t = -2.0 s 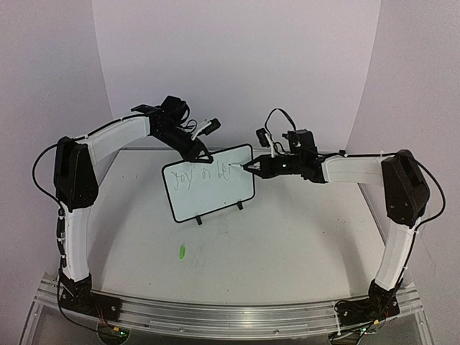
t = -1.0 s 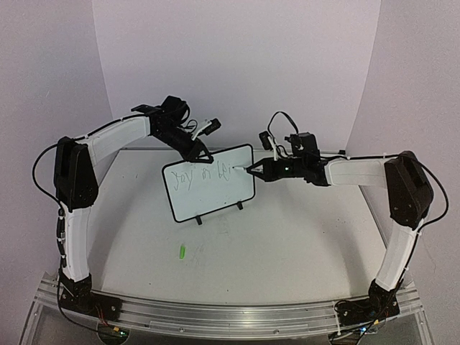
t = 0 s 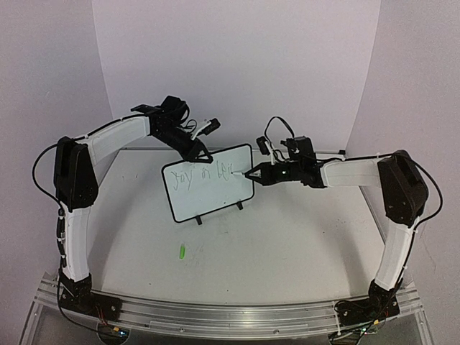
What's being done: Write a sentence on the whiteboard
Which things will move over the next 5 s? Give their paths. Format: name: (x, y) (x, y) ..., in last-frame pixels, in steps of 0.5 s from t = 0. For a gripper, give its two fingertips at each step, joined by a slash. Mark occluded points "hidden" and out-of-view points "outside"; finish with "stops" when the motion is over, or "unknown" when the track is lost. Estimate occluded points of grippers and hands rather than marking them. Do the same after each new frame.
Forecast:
white marker pen: (247, 174) (247, 174) (247, 169) (249, 170) (249, 171) (249, 172) (251, 174) (254, 171) (255, 168) (254, 170) (254, 172)
right gripper: (245, 176)/(246, 173) (245, 176)/(246, 173) (245, 171)/(246, 168) (248, 172)/(248, 169) (248, 173)/(249, 170) (248, 174)/(249, 171) (249, 176)/(250, 173) (252, 173)/(253, 170) (253, 170)/(254, 167) (252, 172)/(253, 169) (252, 175)/(253, 172)

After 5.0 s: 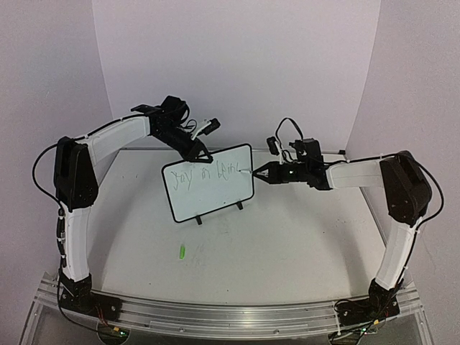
white marker pen: (254, 172) (254, 172) (254, 170) (253, 168) (253, 167) (255, 170) (255, 177) (254, 182) (252, 181) (260, 177) (267, 173)
right gripper: (252, 175)/(253, 172) (253, 174)/(254, 171) (253, 172)/(253, 169) (252, 170)/(253, 167) (252, 169)/(253, 166) (253, 172)/(254, 169) (253, 179)/(254, 176) (252, 184)/(253, 181) (251, 183)/(252, 180) (258, 179)/(259, 176) (265, 176)/(266, 173)

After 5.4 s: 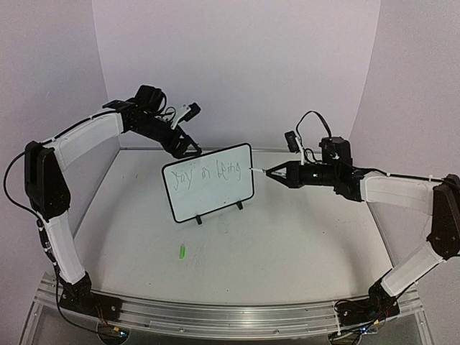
white marker pen: (268, 172) (260, 176) (233, 193) (209, 205) (201, 207) stops
left gripper: (201, 153)/(198, 148) (170, 170)/(169, 165) (169, 179)/(168, 174) (172, 187)/(170, 182) (172, 190)/(170, 184) (170, 189)/(169, 184) stops
right gripper: (266, 174)/(267, 171) (258, 178)/(259, 175) (232, 195)/(232, 192) (207, 207)/(208, 204) (199, 209)/(200, 206) stops

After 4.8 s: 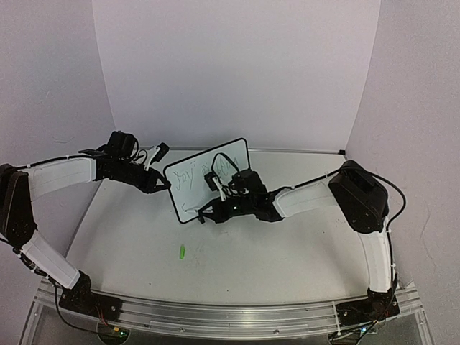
white marker pen: (199, 211) (199, 205) (199, 206) (200, 208) (203, 211) (205, 201) (201, 195) (202, 199) (204, 208) (205, 210) (208, 203)
right gripper: (198, 213)/(198, 210) (198, 207)/(198, 204) (198, 208)/(199, 205) (199, 210)/(199, 207) (201, 213)/(201, 210) (203, 204)/(204, 201) (199, 197)/(200, 194) (201, 201)/(201, 198) (203, 210)/(203, 207) (203, 211)/(204, 208) (206, 206)/(207, 203)

